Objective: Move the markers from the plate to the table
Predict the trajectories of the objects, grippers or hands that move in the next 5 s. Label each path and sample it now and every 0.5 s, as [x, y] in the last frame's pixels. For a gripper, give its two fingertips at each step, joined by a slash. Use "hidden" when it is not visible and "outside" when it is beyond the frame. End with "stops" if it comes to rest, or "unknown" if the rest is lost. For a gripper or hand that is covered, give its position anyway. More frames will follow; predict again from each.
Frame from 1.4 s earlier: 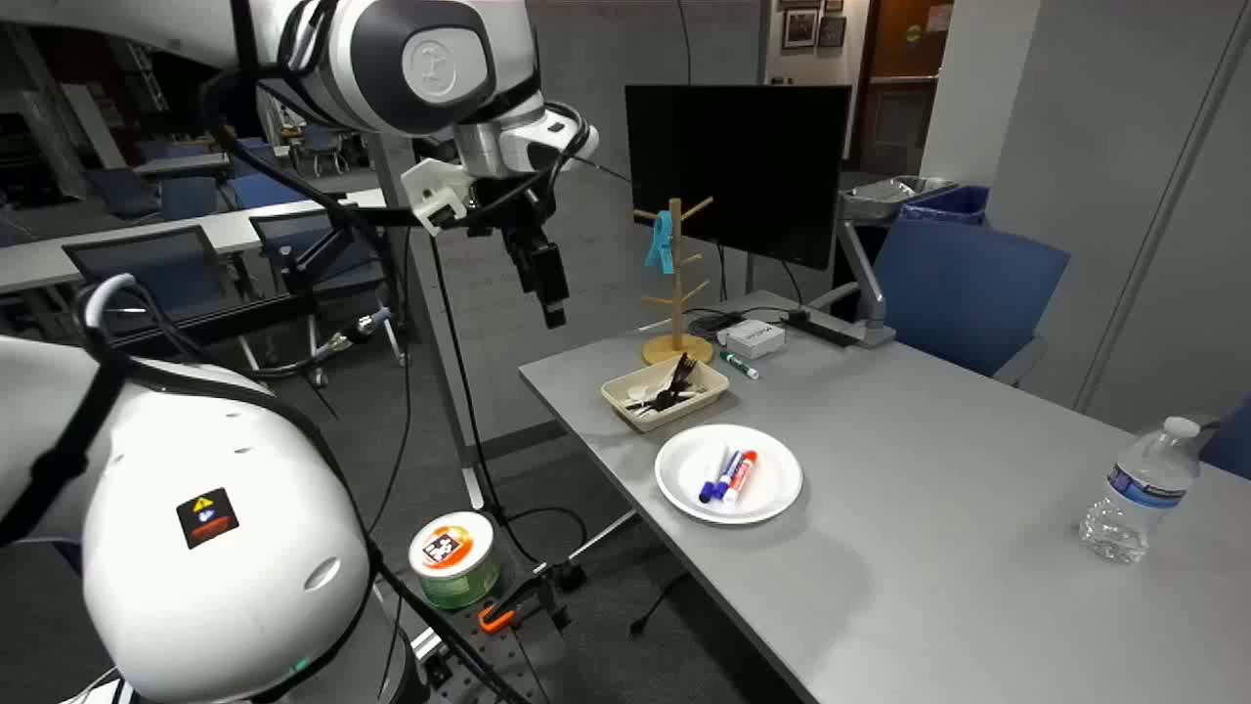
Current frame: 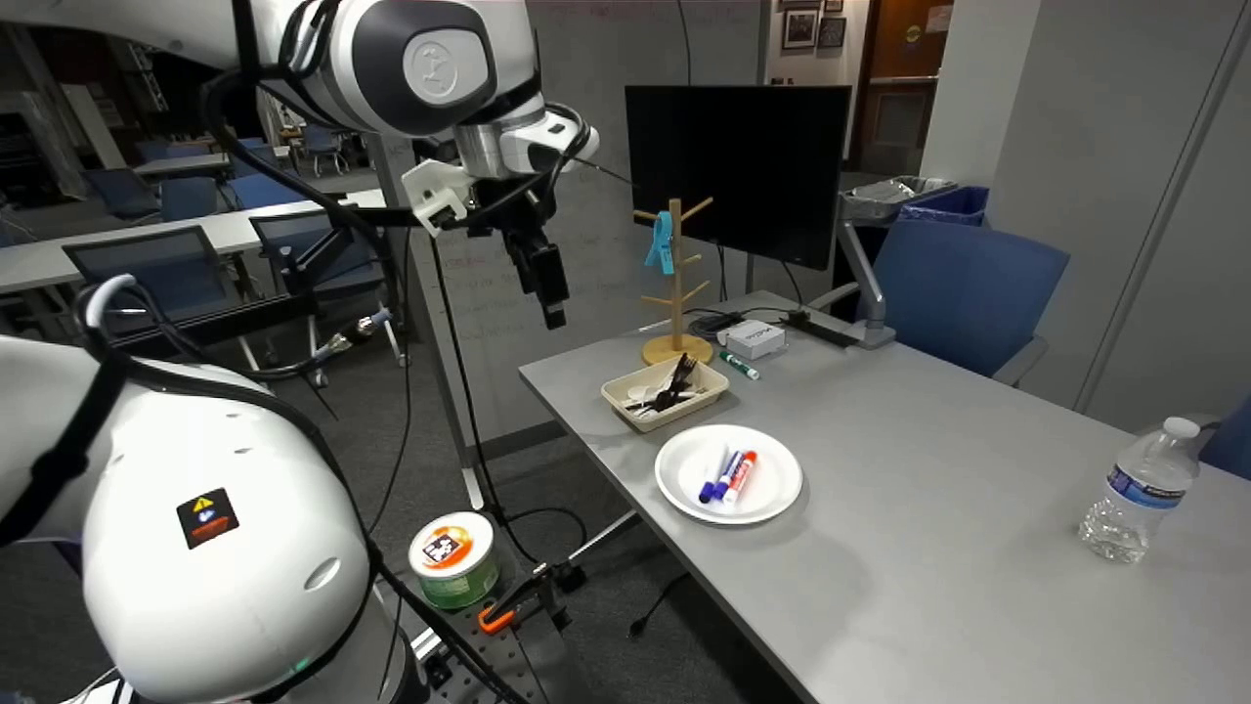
gripper: [558, 322]/[535, 290] [558, 322]/[535, 290] [572, 313]/[550, 283] [625, 303]/[601, 279] [626, 301]/[602, 277] [668, 323]/[637, 298] [693, 336]/[657, 310] [695, 340]/[658, 314] [731, 350]/[686, 328] [747, 355]/[701, 334] [747, 355]/[701, 333]

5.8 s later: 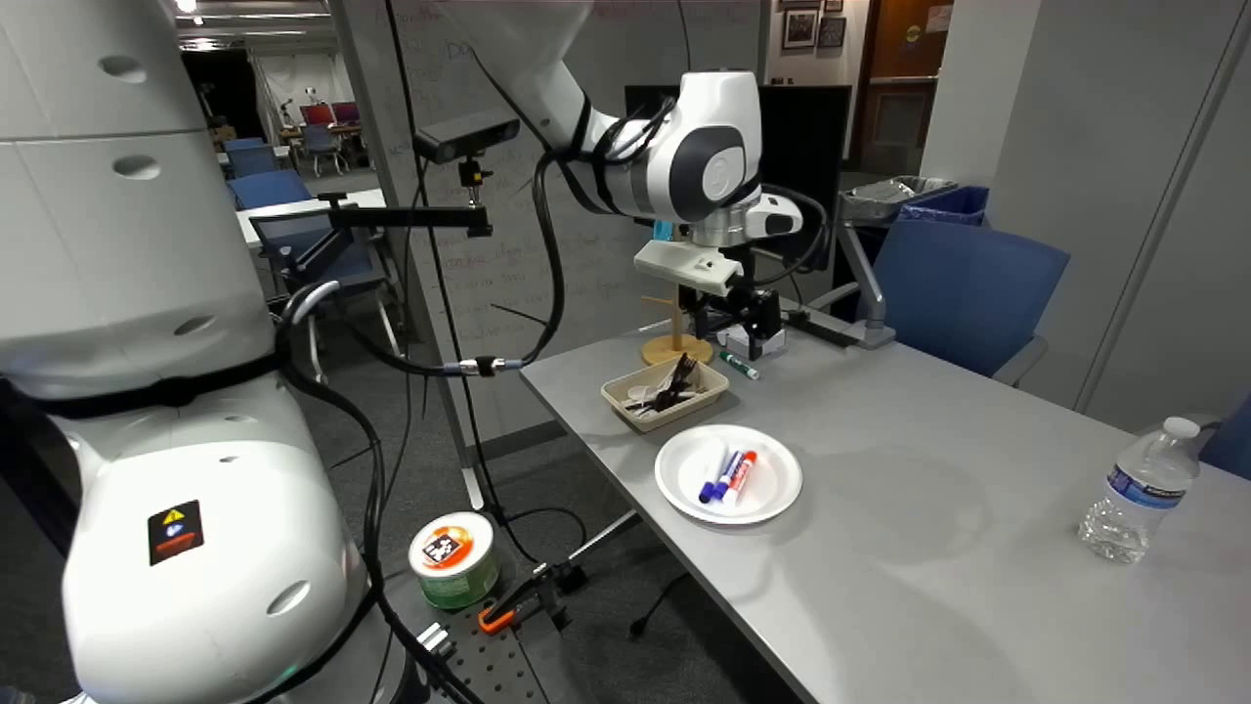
red marker: [741, 477] [741, 477] [741, 477] [741, 477] [741, 477] [741, 477] [739, 477] [739, 471] [747, 465] [772, 456] [803, 453]
blue marker with printed label: [727, 475] [727, 475] [727, 475] [727, 475] [727, 475] [727, 475] [727, 475] [729, 469] [738, 463] [763, 454] [794, 448]
white marker with dark blue cap: [711, 473] [711, 473] [711, 473] [711, 473] [711, 473] [711, 473] [713, 473] [721, 465] [731, 460] [756, 449] [787, 442]
gripper: [755, 356]/[706, 337] [765, 364]/[712, 348] [779, 398]/[727, 380] [773, 426]/[722, 406] [752, 454]/[704, 436] [755, 467]/[706, 450] [751, 478]/[712, 464] [746, 470]/[735, 465] [755, 472]/[744, 468] [772, 447]/[761, 443] [823, 453]/[810, 448]

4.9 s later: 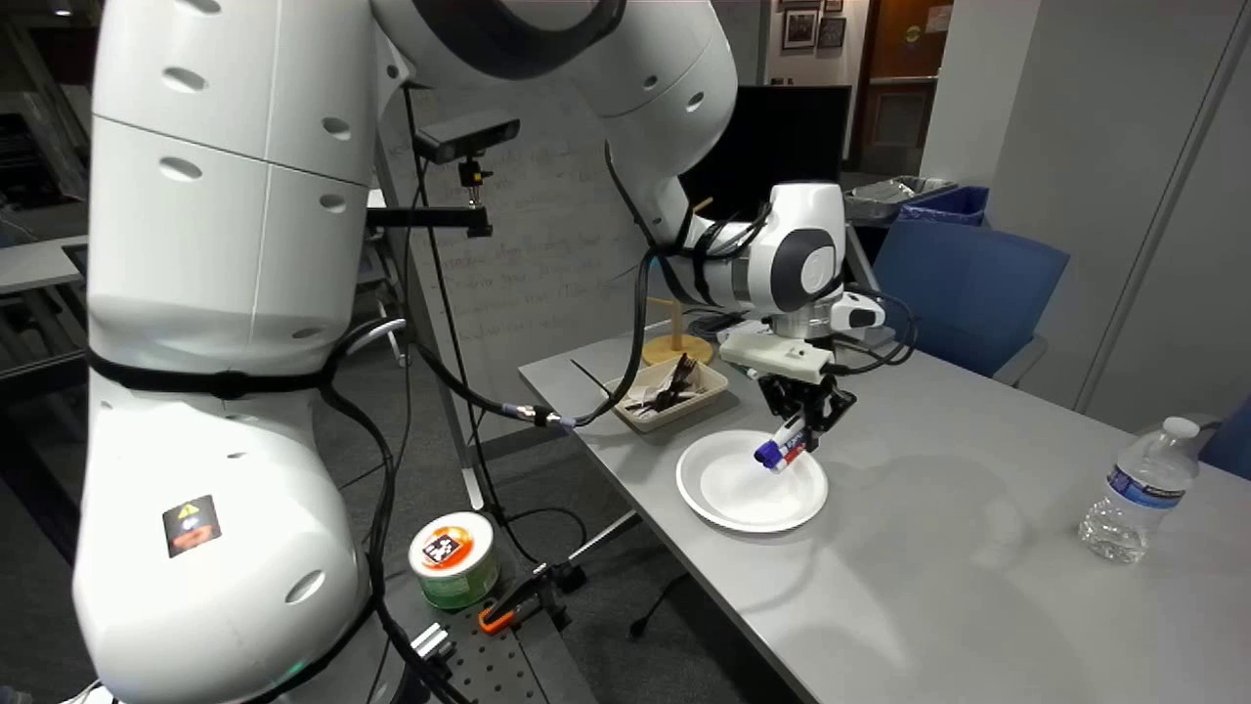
red marker: [798, 448] [818, 466] [821, 471] [823, 474] [825, 476] [827, 479] [831, 480] [842, 485] [865, 497] [866, 533] [864, 544]
blue marker with printed label: [788, 444] [810, 460] [813, 465] [814, 468] [816, 470] [817, 473] [820, 474] [831, 479] [857, 489] [856, 525] [856, 537]
white marker with dark blue cap: [782, 438] [802, 453] [803, 457] [805, 460] [806, 463] [807, 465] [810, 467] [820, 470] [845, 480] [847, 516] [848, 525]
gripper: [810, 448]/[798, 443] [836, 465]/[823, 459] [839, 470]/[827, 464] [838, 470]/[826, 464] [838, 475]/[826, 469] [844, 478]/[832, 472] [852, 481]/[840, 475] [852, 481]/[840, 475] [886, 493]/[874, 486] [887, 537]/[875, 528] [883, 551]/[872, 542]

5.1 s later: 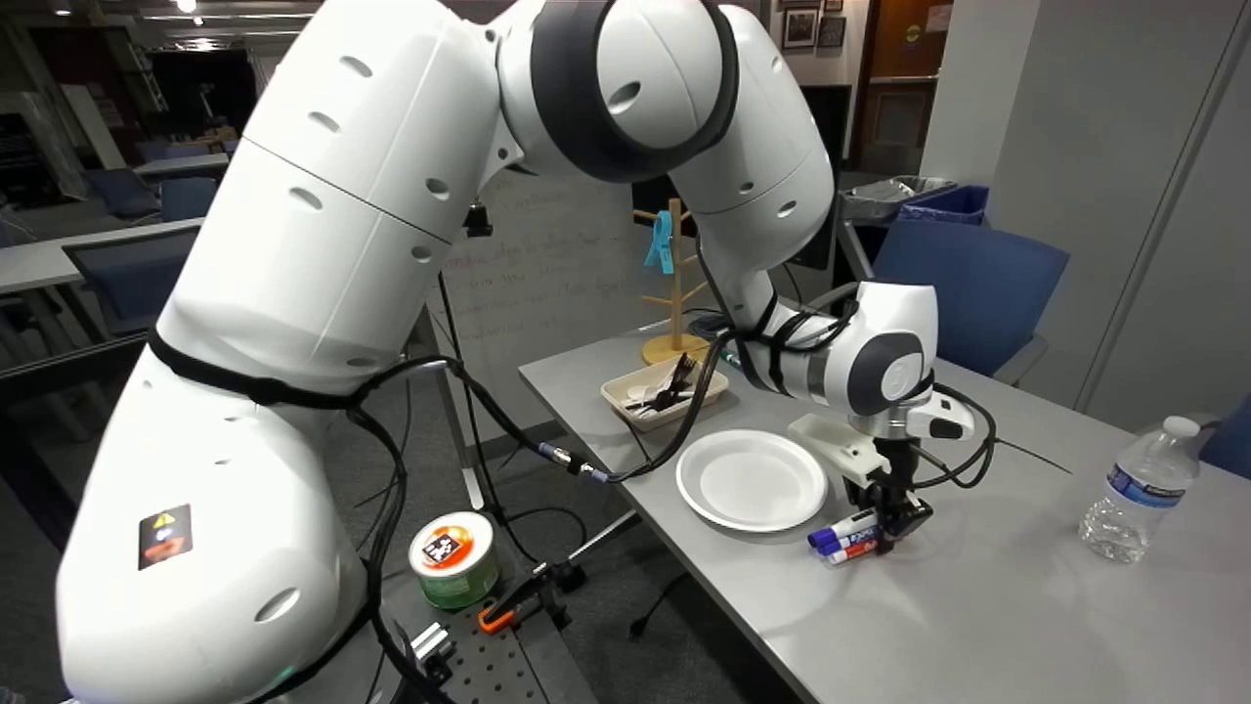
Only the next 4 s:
gripper: [884, 550]/[873, 541] [892, 553]/[863, 527] [893, 559]/[852, 518] [891, 560]/[851, 518] [899, 546]/[859, 505] [907, 499]/[864, 459] [870, 461]/[826, 423] [835, 429]/[790, 390] [829, 430]/[785, 391]

